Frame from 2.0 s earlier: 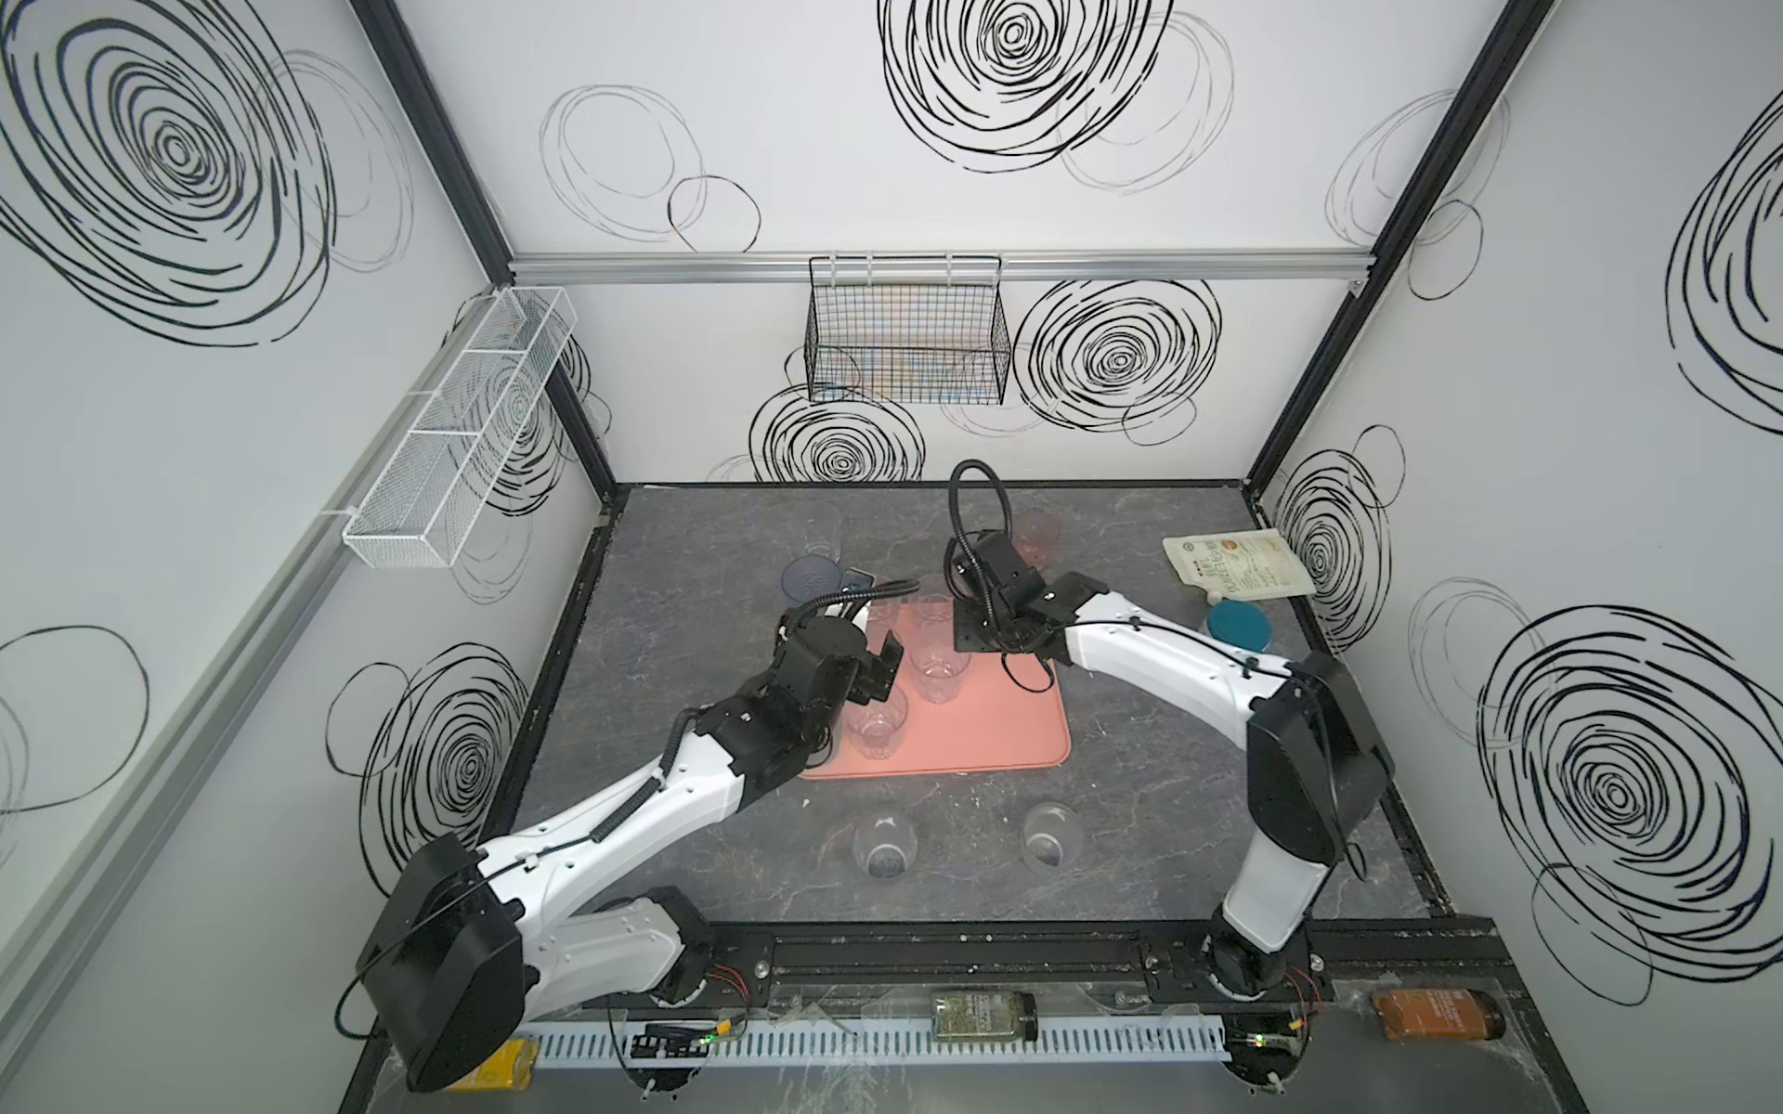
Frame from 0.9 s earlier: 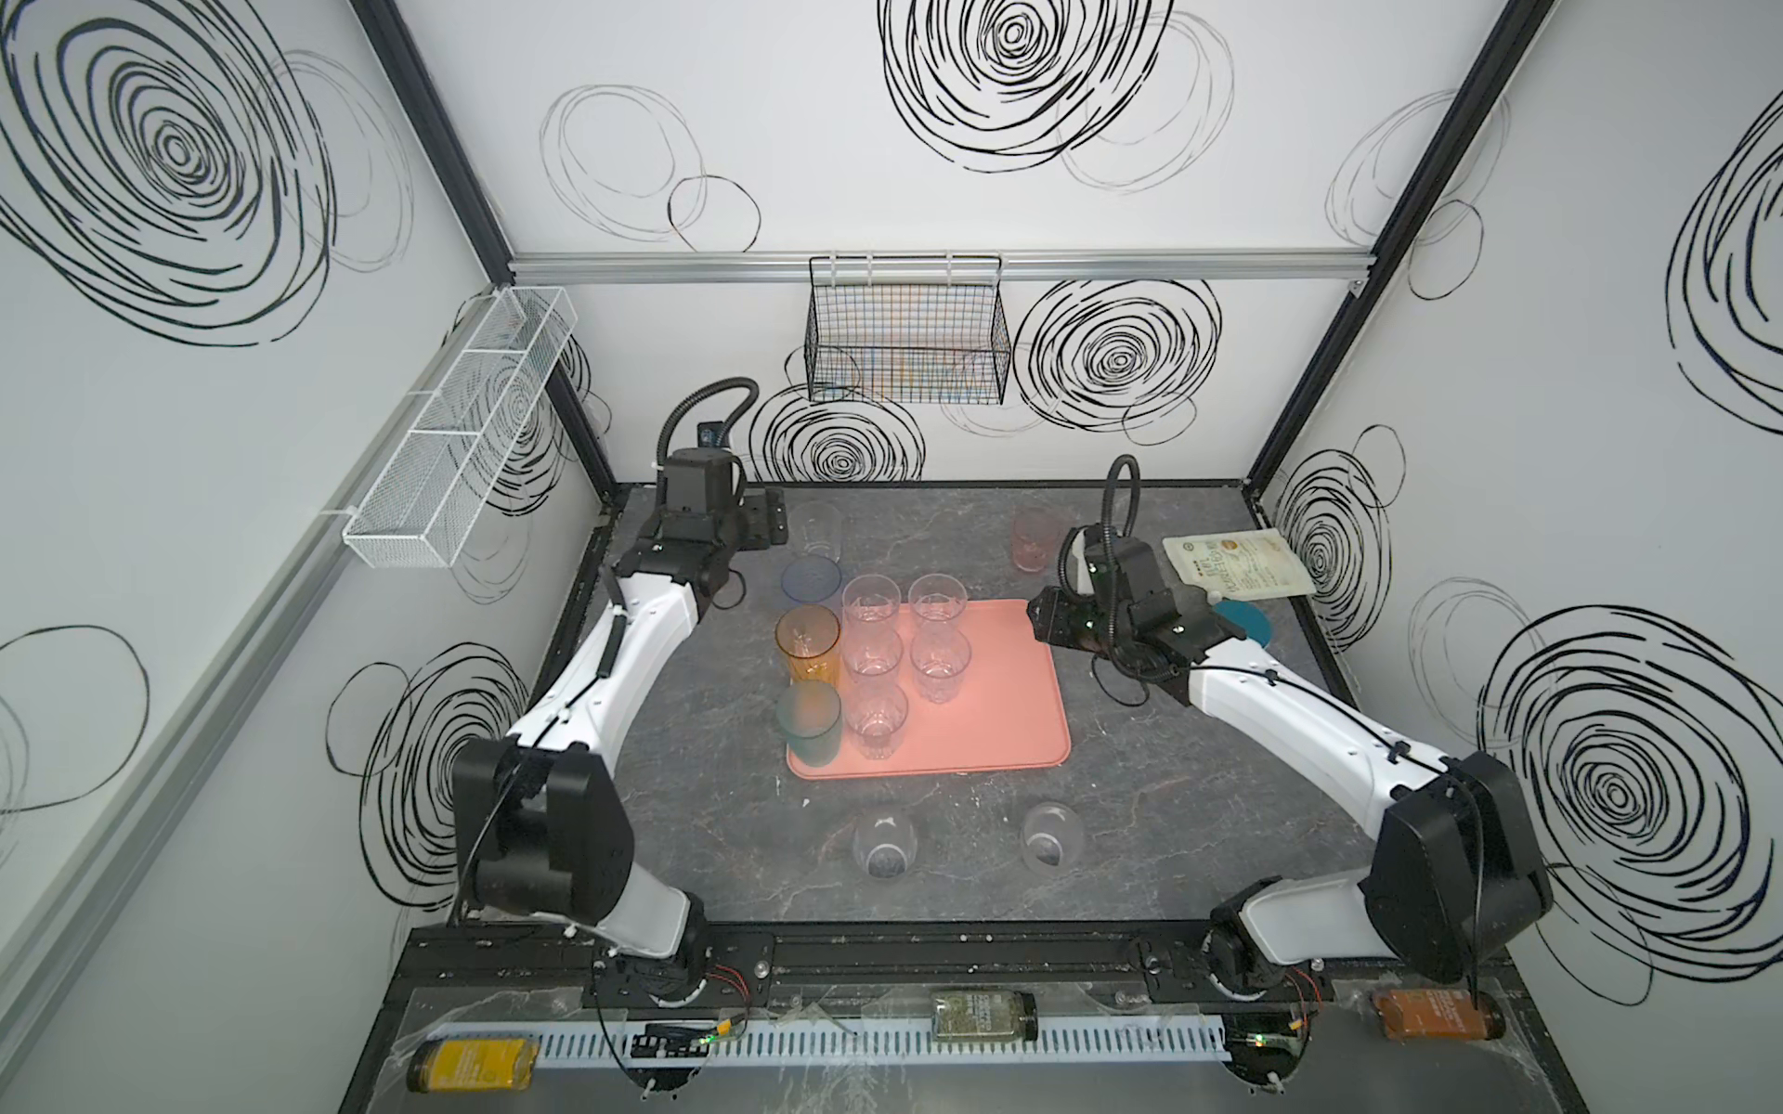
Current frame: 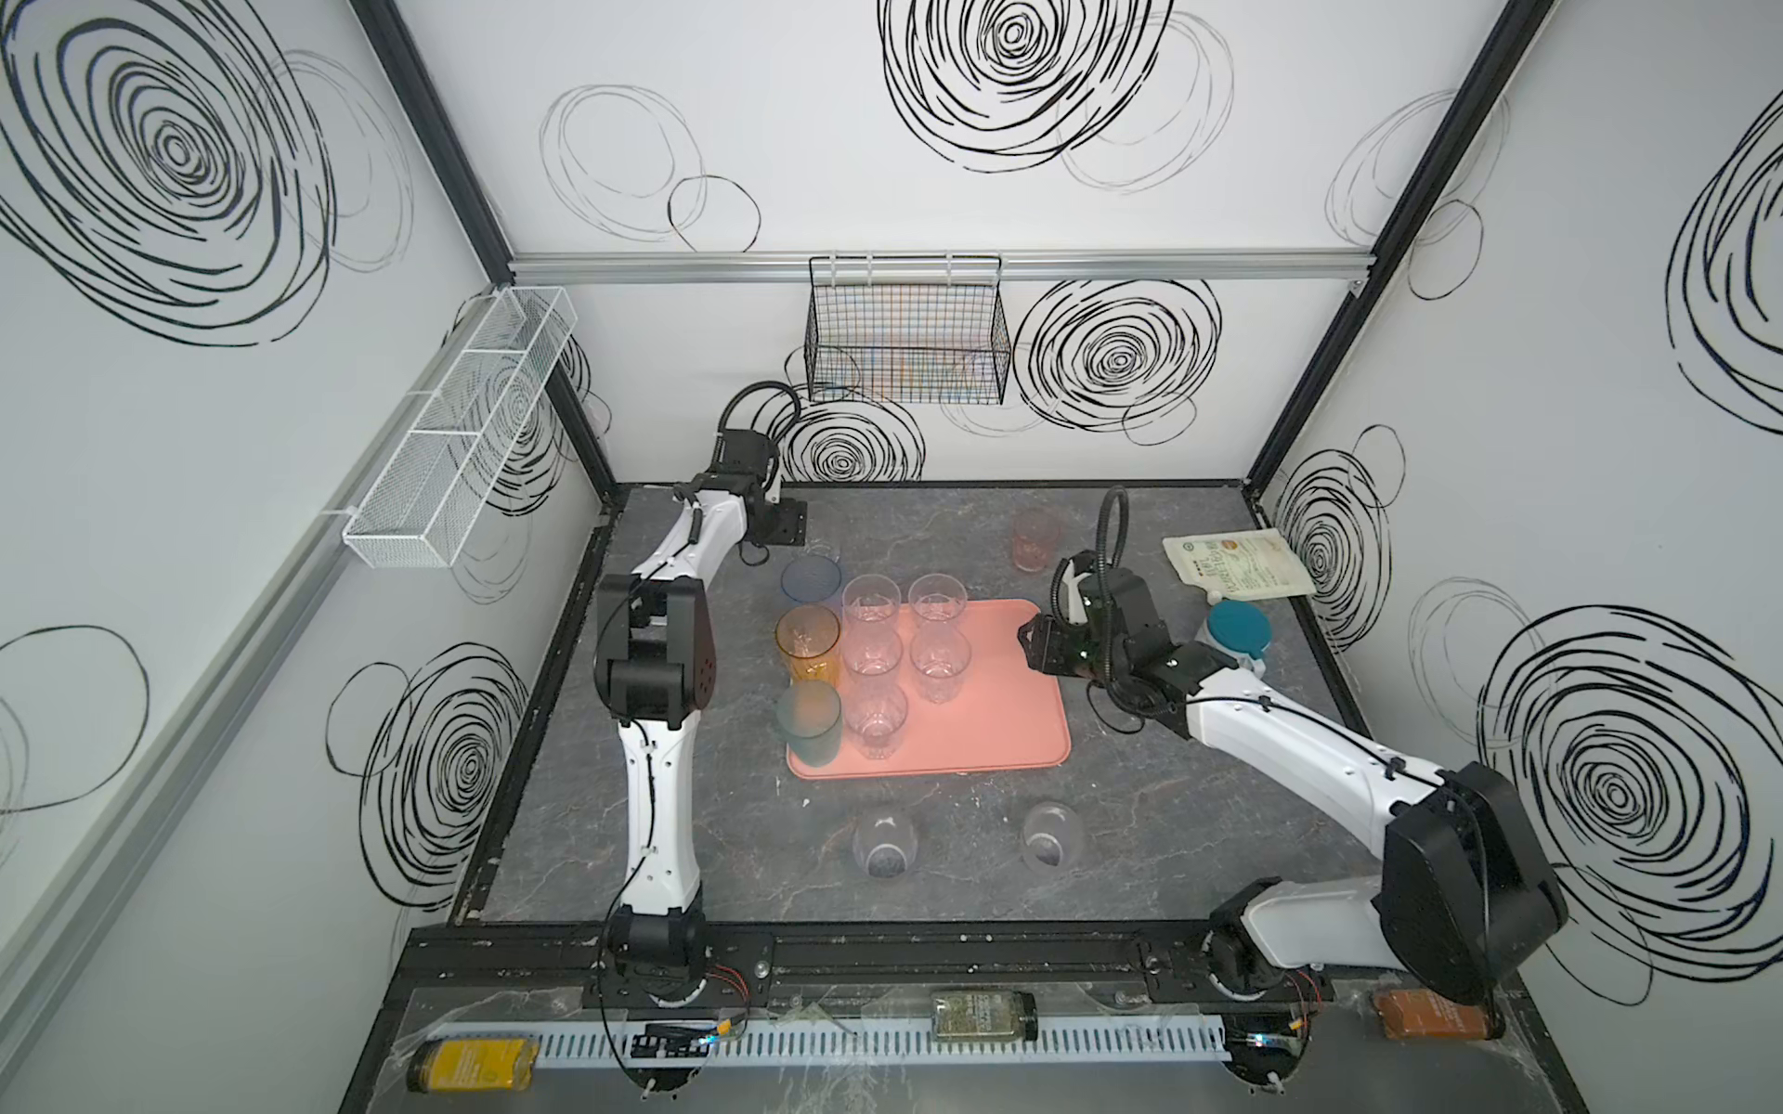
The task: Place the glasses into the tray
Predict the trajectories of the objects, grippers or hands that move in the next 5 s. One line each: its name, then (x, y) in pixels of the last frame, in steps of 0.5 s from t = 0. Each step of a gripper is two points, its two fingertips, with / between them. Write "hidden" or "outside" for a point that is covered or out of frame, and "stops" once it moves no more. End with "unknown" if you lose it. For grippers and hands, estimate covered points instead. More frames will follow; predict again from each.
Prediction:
clear glass: (816, 546) (816, 546) (795, 547) (775, 548) (761, 545) (740, 491) (848, 576) (938, 668) (948, 710) (948, 729) (944, 730)
robot's left gripper: (761, 530)/(805, 532) (777, 536)/(802, 538) (765, 539)/(776, 540) (747, 543)/(751, 543) (739, 551)/(742, 551) (710, 490)/(713, 490) (869, 527)/(873, 528) (932, 668)/(935, 670) (933, 701)/(936, 703) stops
robot's right gripper: (1015, 635)/(1046, 638) (1015, 634)/(1046, 637) (1016, 633)/(1047, 637) (1015, 633)/(1047, 637) (1008, 631)/(1039, 634) (1008, 629)/(1040, 633) (1028, 616)/(1061, 622) (1039, 607)/(1072, 615) (1037, 615)/(1071, 623) stops

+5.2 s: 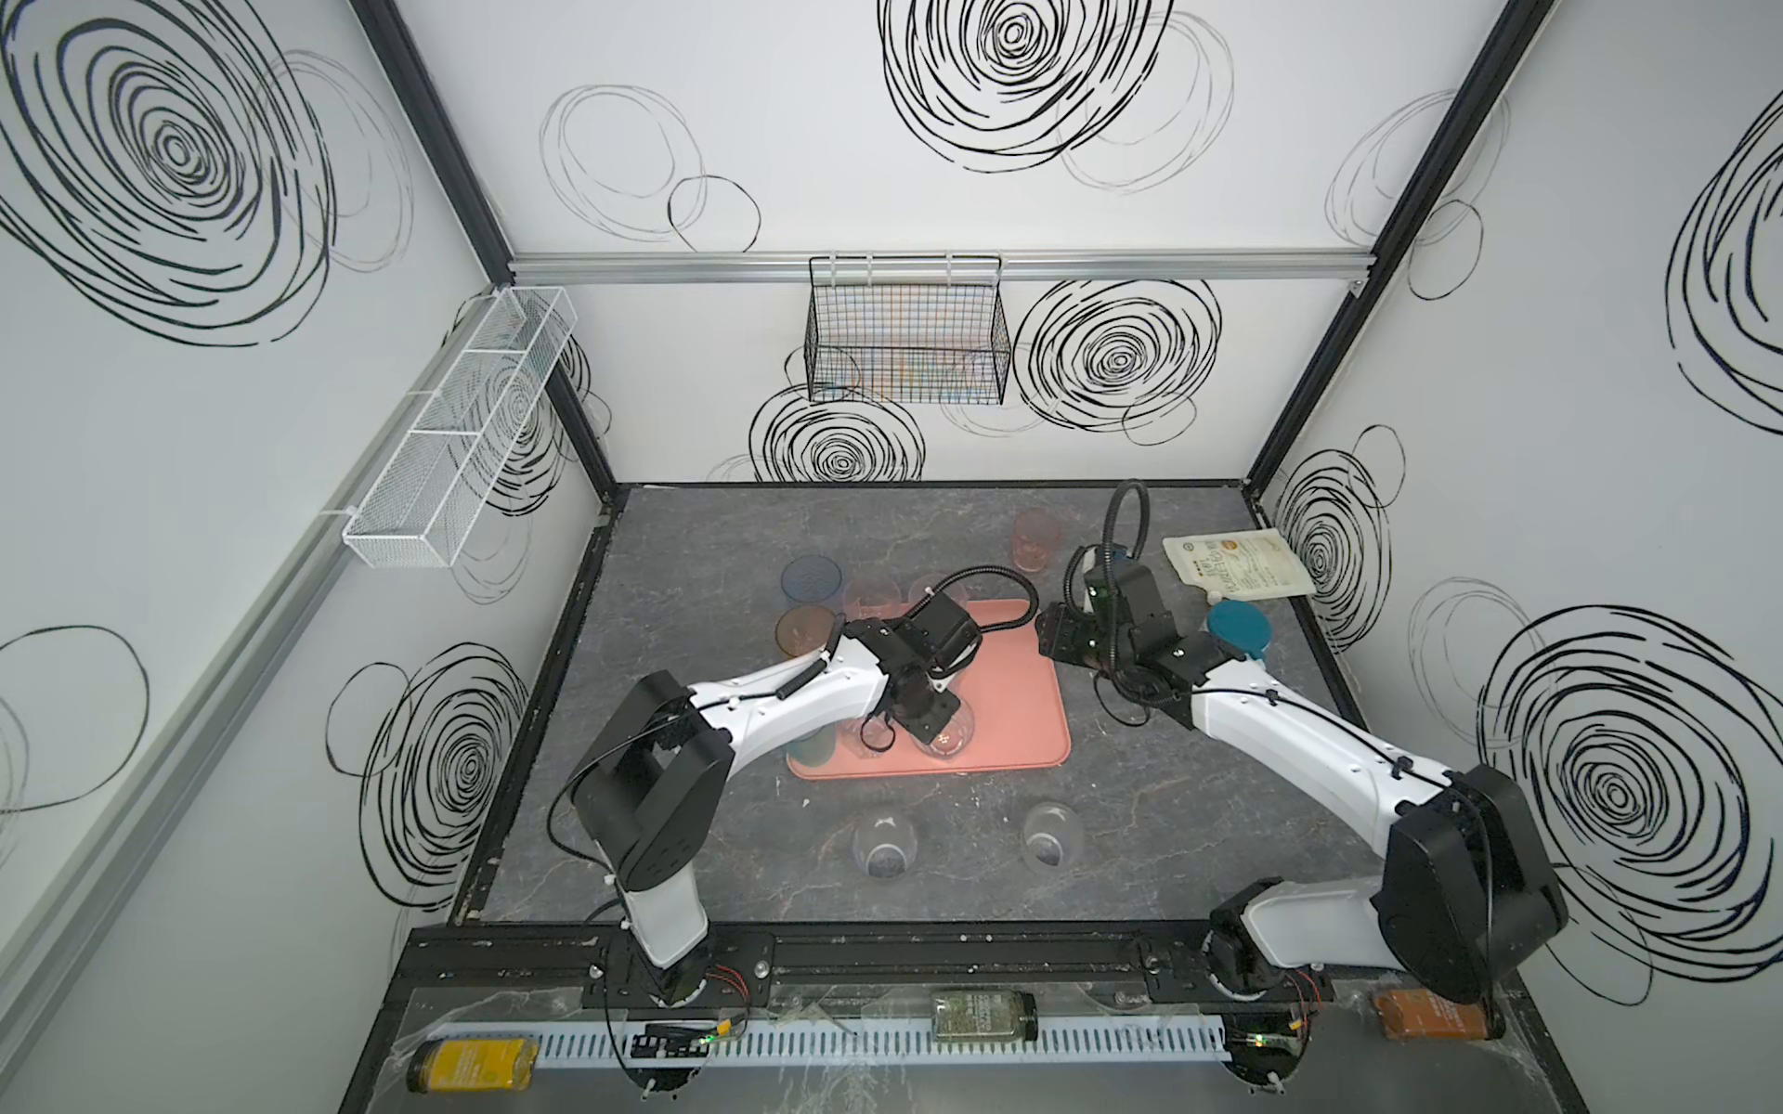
frosted glass: (883, 844) (883, 844) (883, 844) (883, 844) (883, 844) (883, 844) (883, 844) (888, 844) (896, 841) (892, 810) (894, 717)
robot's left gripper: (922, 708)/(925, 711) (919, 703)/(930, 713) (933, 679)/(949, 691) (894, 606)/(924, 622) (738, 604)/(795, 609) (714, 644)/(774, 638) (721, 705)/(770, 684) (772, 706)/(814, 691) (786, 703)/(829, 688) (740, 650)/(789, 635) (728, 593)/(789, 590)
robot's right gripper: (1032, 623)/(1066, 631) (1032, 629)/(1066, 638) (1032, 629)/(1065, 638) (1026, 641)/(1059, 648) (920, 728)/(951, 711) (884, 830)/(910, 800) (895, 835)/(919, 805) (899, 833)/(922, 805) (903, 832)/(922, 808) (907, 813)/(910, 809) (893, 706)/(895, 704)

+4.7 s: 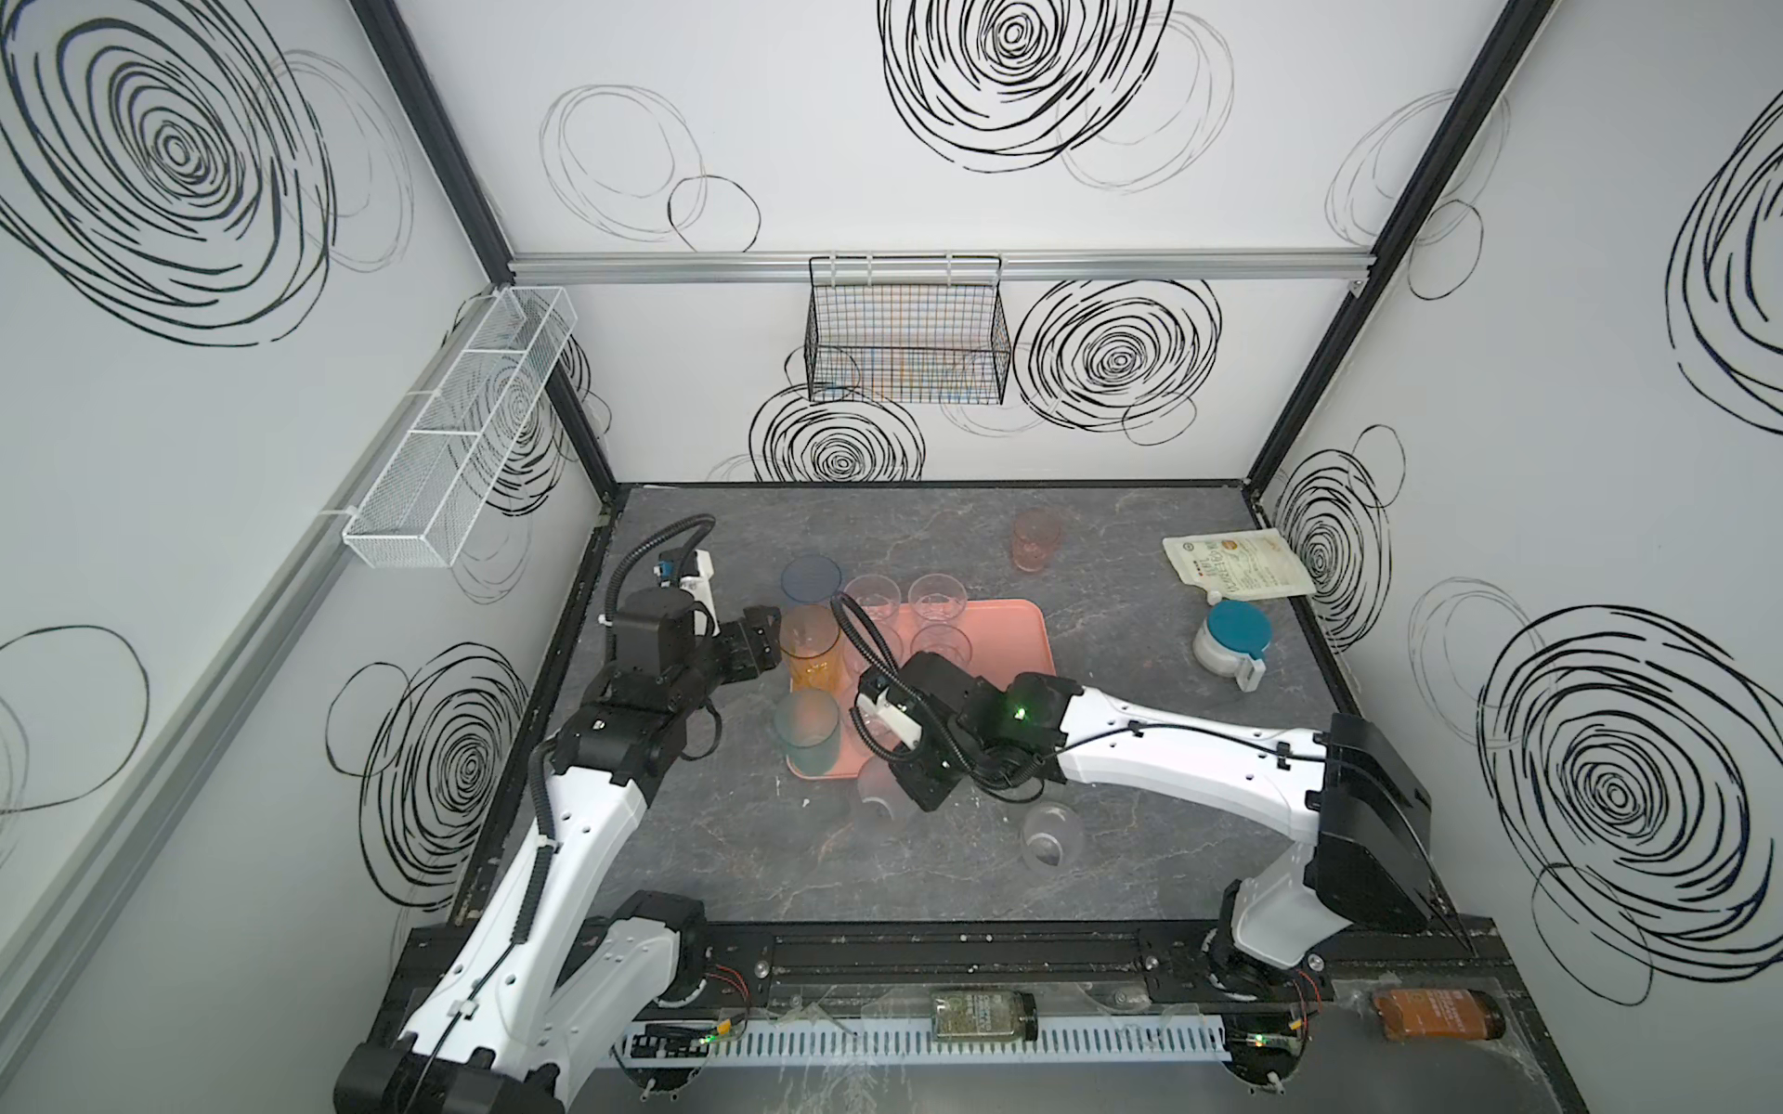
frosted glass: (886, 791) (900, 668) (971, 614) (1000, 602) stops
robot's left gripper: (725, 627)/(780, 616) (738, 589)/(802, 590) (846, 629)/(906, 646) (853, 646)/(914, 666) (851, 652)/(912, 672) (856, 658)/(916, 679) (922, 687)/(979, 731) (901, 689)/(962, 735) (885, 648)/(947, 687) stops
robot's right gripper: (894, 779)/(897, 776) (908, 659)/(911, 657) (1021, 548)/(1026, 547) (1022, 595)/(1028, 595) (1019, 591)/(1029, 591) (1015, 573)/(1040, 574) (1064, 528)/(1095, 540) (1059, 587)/(1090, 599) (1076, 731)/(1106, 735) (1065, 823)/(1091, 823) (1071, 846)/(1077, 846)

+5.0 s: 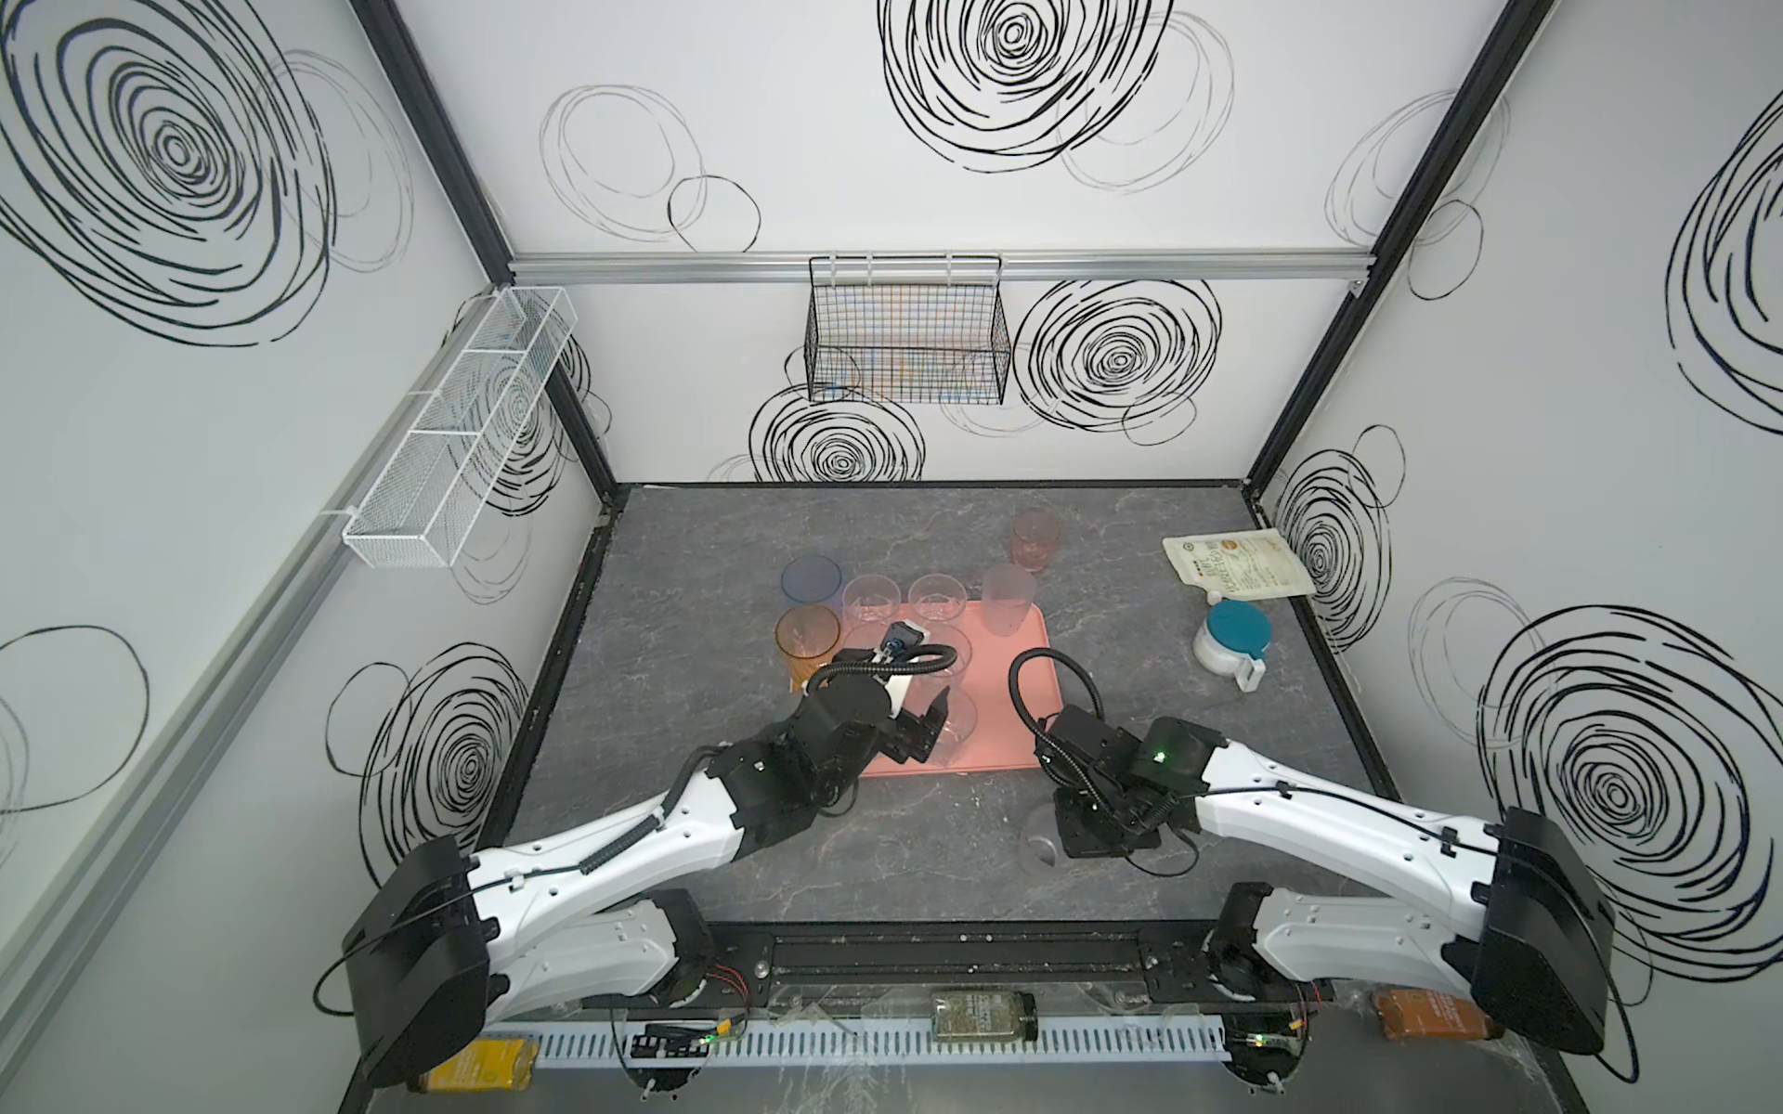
frosted glass: (1053, 833) (1056, 752) (1043, 721) (1030, 691) (1017, 660) stops
pink glass: (1034, 540) (1034, 540) (1034, 540) (1034, 540) (1034, 540) (1034, 540) (1034, 540) (1034, 540) (1031, 543) (1048, 538) (1074, 568)
robot's left gripper: (883, 653)/(945, 689) (871, 649)/(935, 682) (863, 652)/(927, 685) (861, 655)/(925, 687) (861, 657)/(925, 689) (854, 656)/(919, 686) (884, 646)/(949, 680) (960, 653)/(1018, 700) (983, 638)/(1039, 683) (969, 635)/(1025, 678) (898, 616)/(961, 655)
robot's right gripper: (1071, 846)/(1077, 846) (1076, 763)/(1082, 763) (1065, 674)/(1070, 674) (1042, 657)/(1046, 657) (1034, 655)/(1042, 654) (1017, 630)/(1045, 629) (1067, 535)/(1098, 542) (1038, 519)/(1065, 528) (1034, 532)/(1050, 538) (1054, 549)/(1057, 551) (1099, 558)/(1103, 559)

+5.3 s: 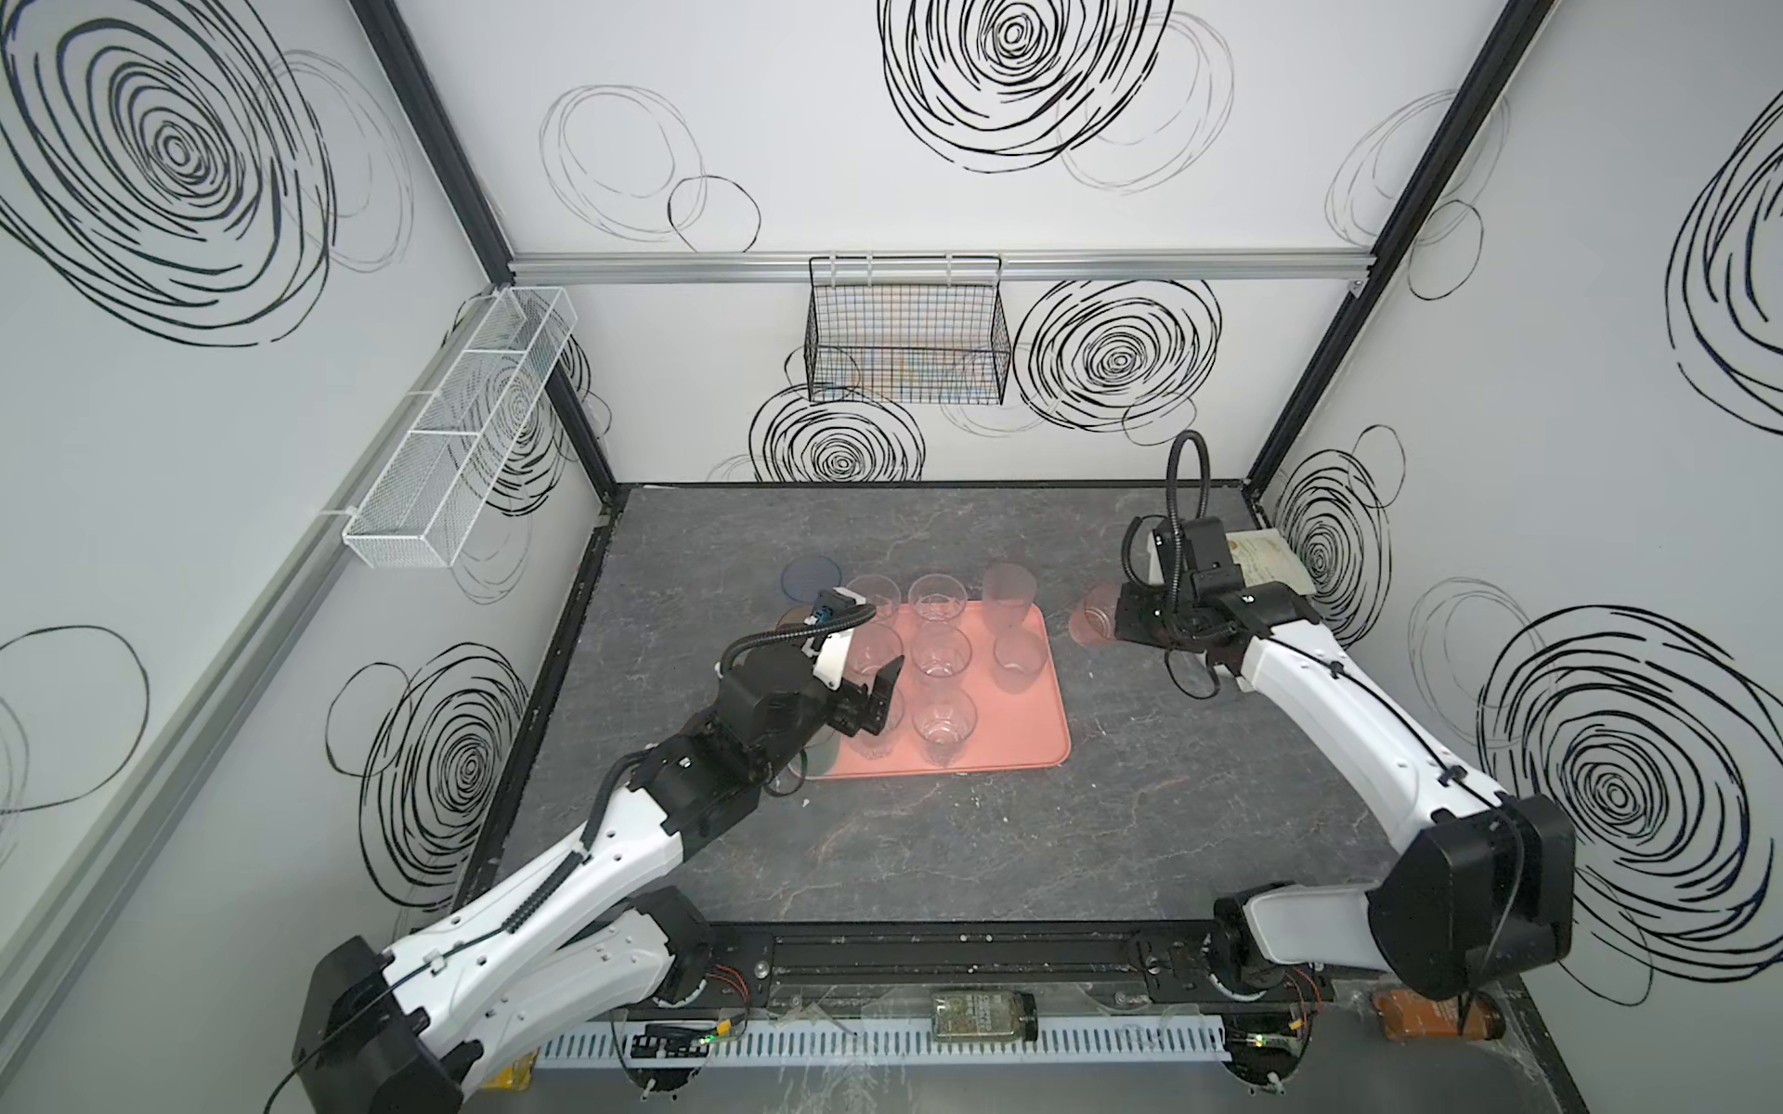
pink glass: (1098, 618) (1059, 707) (1034, 720) stops
robot's left gripper: (835, 626)/(902, 660) (781, 646)/(851, 673) (767, 655)/(837, 679) (769, 661)/(839, 686) (772, 662)/(841, 686) (771, 662)/(840, 685) (761, 658)/(831, 680) (692, 633)/(770, 633) (627, 609)/(705, 586) (592, 655)/(663, 616) (617, 685)/(685, 650)
robot's right gripper: (1119, 614)/(1123, 615) (1072, 709)/(1077, 709) (1046, 723)/(1050, 723) (1041, 727)/(1047, 726) (1037, 721)/(1059, 720) (1044, 689)/(1076, 690) (1089, 627)/(1125, 631) (1119, 590)/(1176, 598) (1171, 568)/(1227, 587) (1219, 593)/(1272, 621) (1216, 626)/(1269, 651)

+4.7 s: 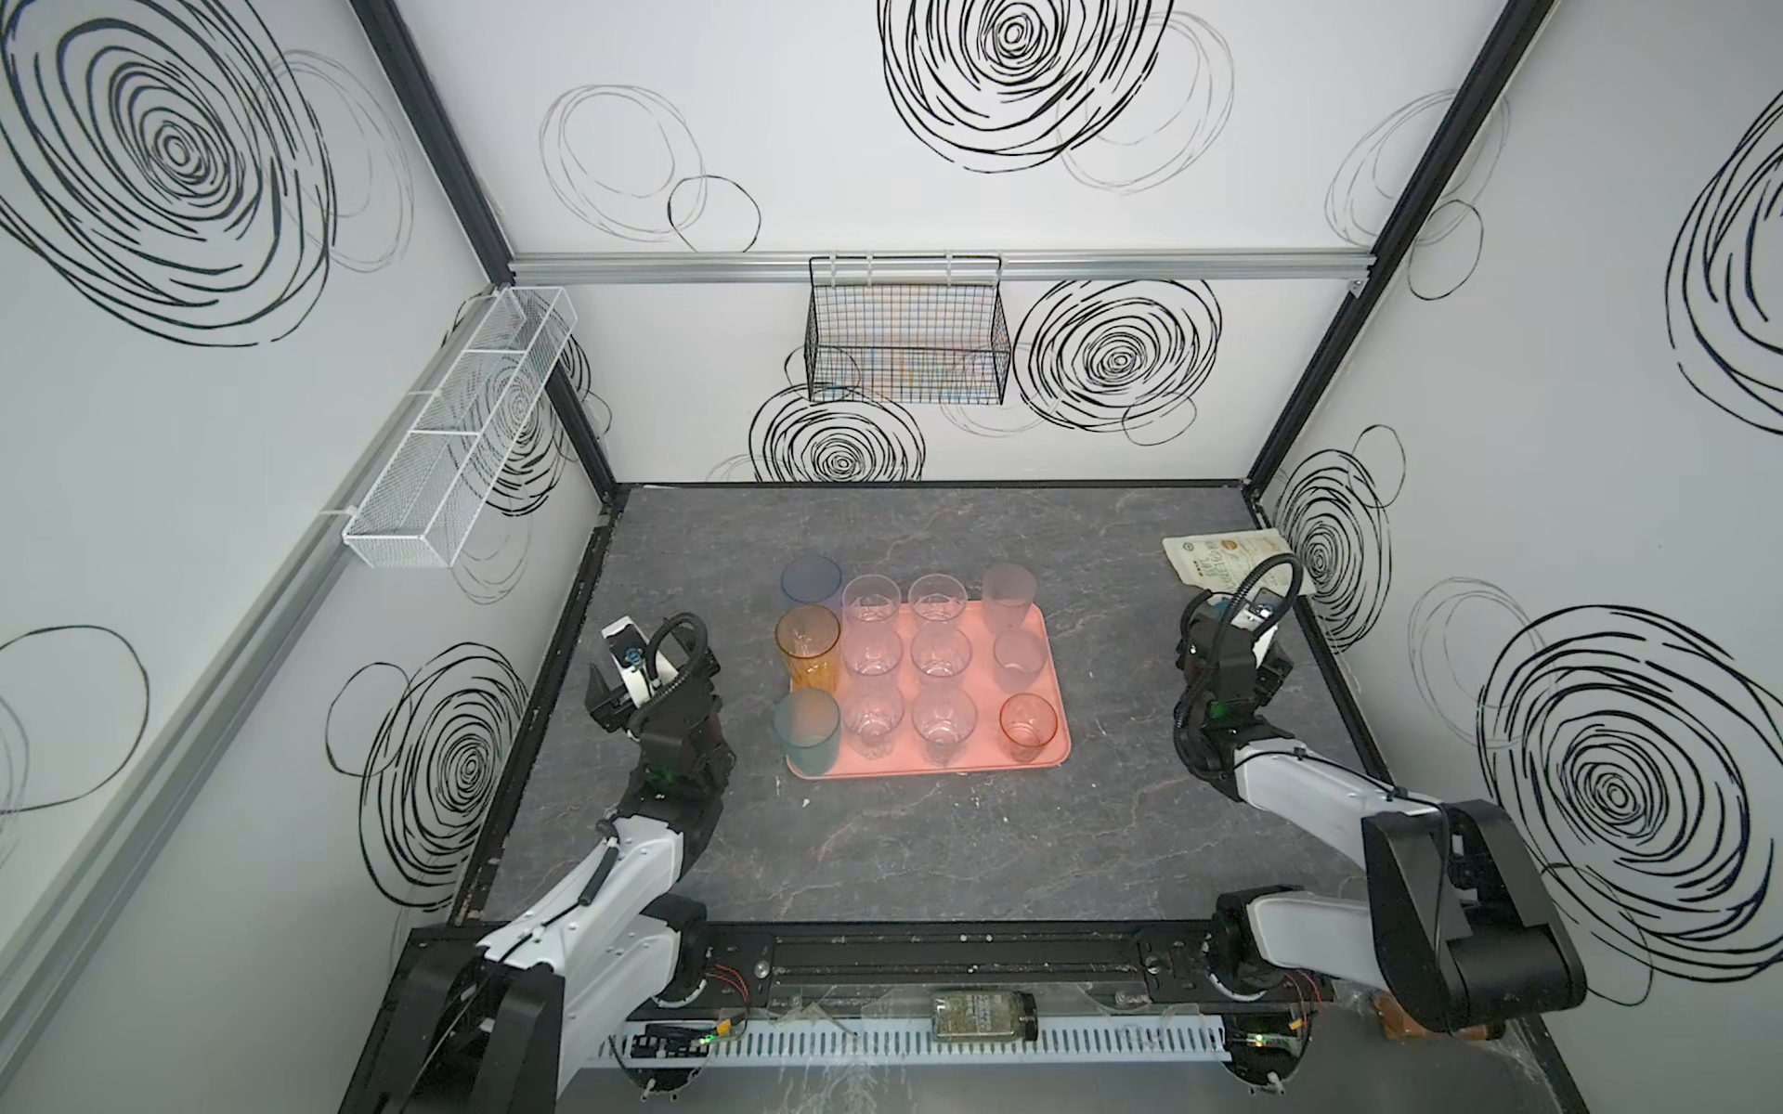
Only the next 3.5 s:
robot's left gripper: (597, 665)/(665, 624) (622, 681)/(689, 647) (628, 660)/(698, 629) (643, 666)/(712, 640) (655, 653)/(724, 635) (670, 649)/(737, 637) (670, 644)/(738, 632) (684, 639)/(752, 632)

